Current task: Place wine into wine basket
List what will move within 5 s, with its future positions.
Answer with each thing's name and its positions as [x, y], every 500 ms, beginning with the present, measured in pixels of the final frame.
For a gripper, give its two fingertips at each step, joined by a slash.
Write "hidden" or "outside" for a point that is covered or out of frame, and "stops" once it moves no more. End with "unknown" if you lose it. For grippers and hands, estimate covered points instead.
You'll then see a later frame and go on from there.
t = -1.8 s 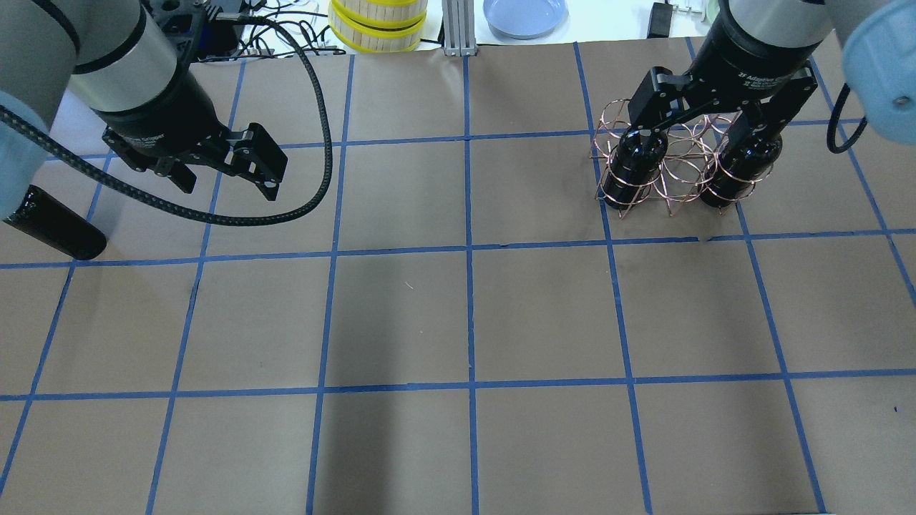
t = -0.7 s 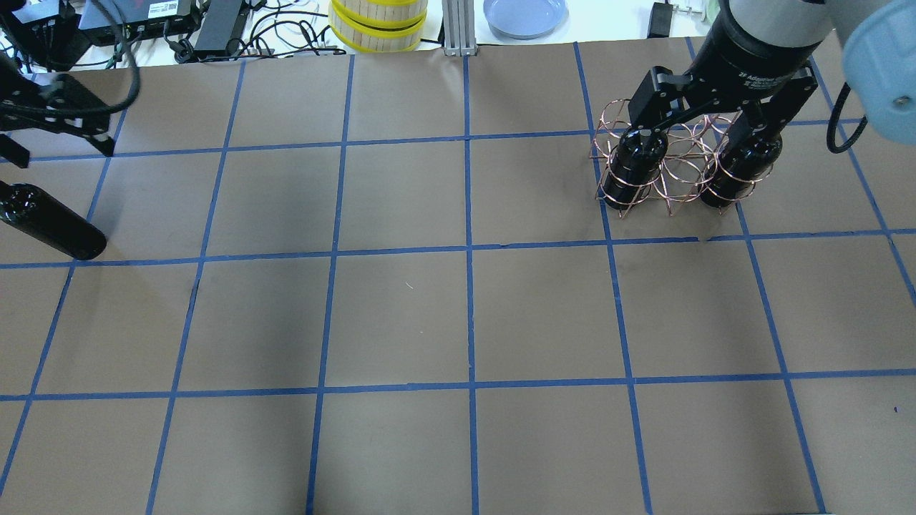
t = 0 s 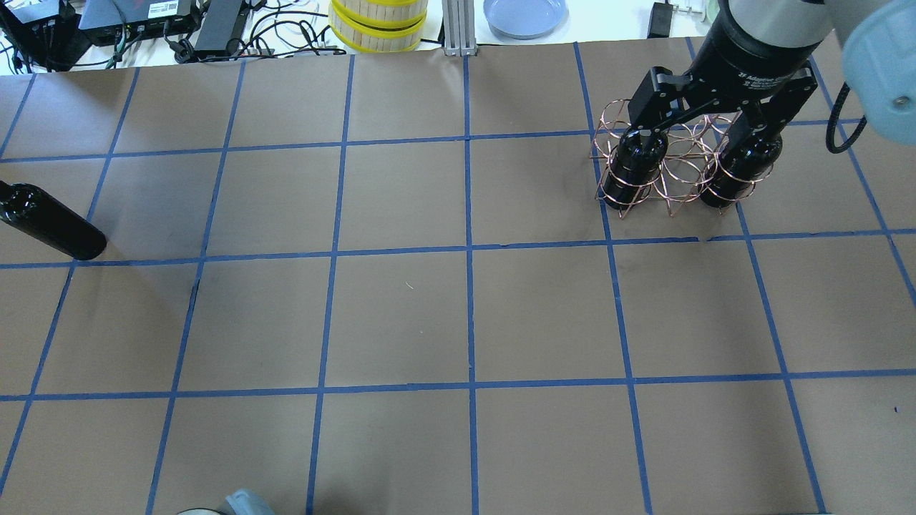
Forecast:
dark wine bottle: [50, 220] [50, 220] [50, 220] [50, 220] [50, 220] [50, 220] [50, 220] [50, 220] [50, 220] [46, 218] [58, 199]
robot's left gripper: outside outside outside outside outside/[4, 179] outside/[3, 181] outside/[8, 182] outside/[7, 187] outside/[5, 189] outside outside/[13, 167]

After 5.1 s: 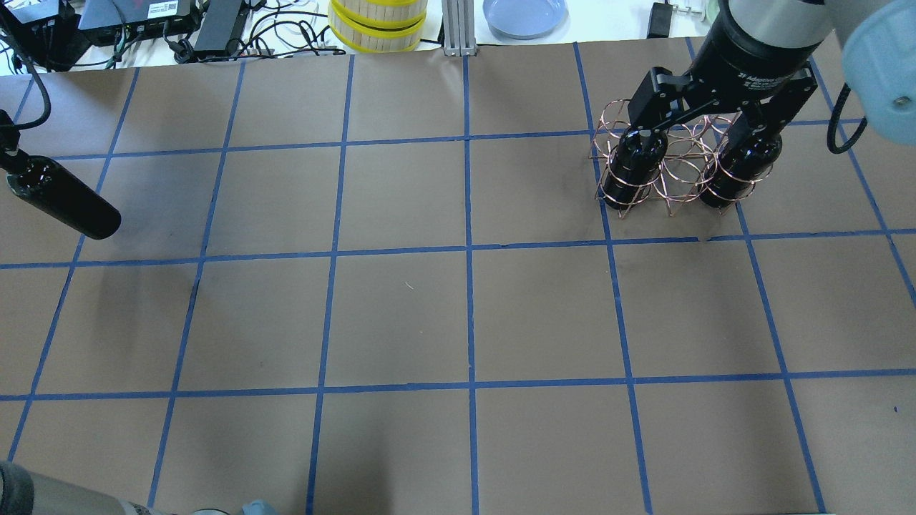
dark wine bottle: [62, 195] [154, 174] [258, 189] [339, 256] [366, 268] [372, 265] [373, 266] [375, 271] [375, 275] stops
robot's left gripper: outside/[21, 163] [91, 138]/[114, 135] [208, 147]/[232, 144] [312, 219]/[336, 217] [340, 247]/[363, 244] [346, 233]/[369, 230] [348, 239]/[370, 235] [350, 243]/[372, 239] [351, 245]/[373, 241] [345, 247]/[376, 242] [342, 243]/[376, 238]

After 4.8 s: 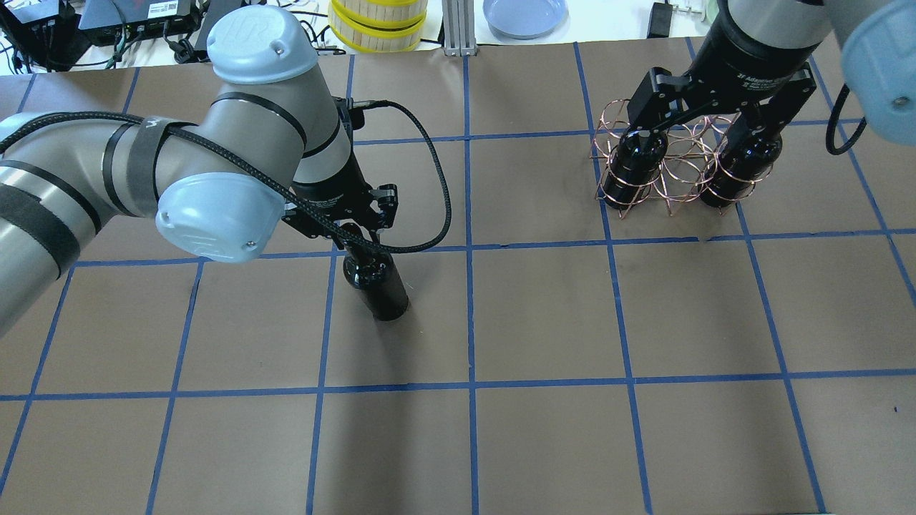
robot's left gripper: [344, 245]/[376, 241] [332, 230]/[369, 225] [214, 163]/[268, 153] [118, 147]/[191, 128] [87, 172]/[171, 154] [71, 195]/[153, 176] [45, 206]/[129, 187] stops
robot's right gripper: [648, 144]/[729, 142] [643, 141]/[724, 138] [630, 140]/[709, 133] [531, 122]/[607, 119] [426, 158]/[497, 160] [374, 185]/[442, 192] [339, 229]/[405, 234] [340, 256]/[403, 257] [357, 261]/[384, 261] [356, 250]/[377, 252] [358, 247]/[379, 249]

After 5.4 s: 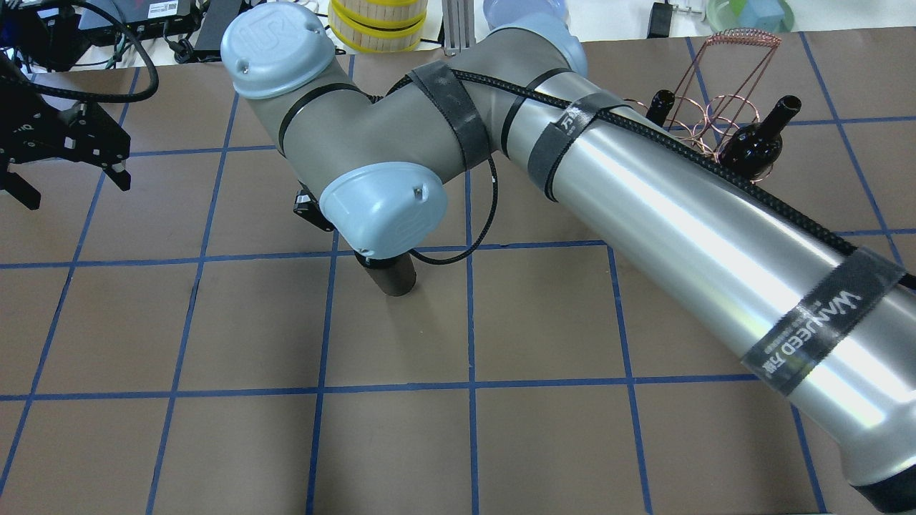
dark wine bottle: [385, 255] [403, 238] [473, 200] [572, 178] [645, 161] [708, 145] [729, 121] [725, 110] [717, 115] [713, 119] [706, 127]
robot's left gripper: [42, 207]/[126, 188] [38, 207]/[123, 190] [38, 207]/[123, 190] [38, 208]/[123, 190] [38, 208]/[123, 190] [38, 208]/[123, 191] [38, 208]/[124, 191] [55, 219]/[139, 200] [85, 227]/[168, 207] [166, 212]/[247, 193] [202, 140]/[281, 124]
robot's right gripper: [364, 239]/[386, 240] [379, 224]/[401, 225] [460, 174]/[485, 175] [569, 142]/[596, 141] [650, 121]/[678, 117] [731, 105]/[760, 100] [763, 71]/[791, 69] [751, 64]/[777, 62] [743, 71]/[768, 70] [738, 76]/[762, 74] [730, 84]/[753, 81]

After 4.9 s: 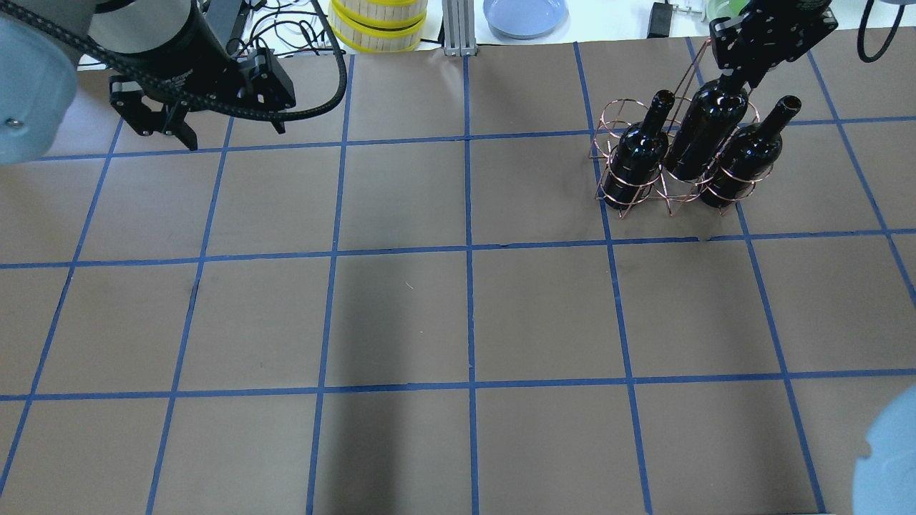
dark wine bottle: [707, 126] [699, 137] [694, 146] [690, 154] stops
robot's left gripper: [200, 150]/[280, 134] [211, 104]/[286, 89] [188, 117]/[264, 101] [163, 126]/[244, 111] [161, 127]/[241, 113] [159, 128]/[240, 115] [157, 127]/[238, 119] stops
robot's right gripper: [731, 82]/[754, 80] [720, 96]/[742, 93] [714, 109]/[735, 106] [712, 112]/[735, 109] [699, 106]/[763, 97] [706, 105]/[778, 94] [683, 131]/[770, 120] [630, 182]/[705, 170] [670, 150]/[757, 139] [667, 134]/[756, 130] [660, 141]/[751, 134]

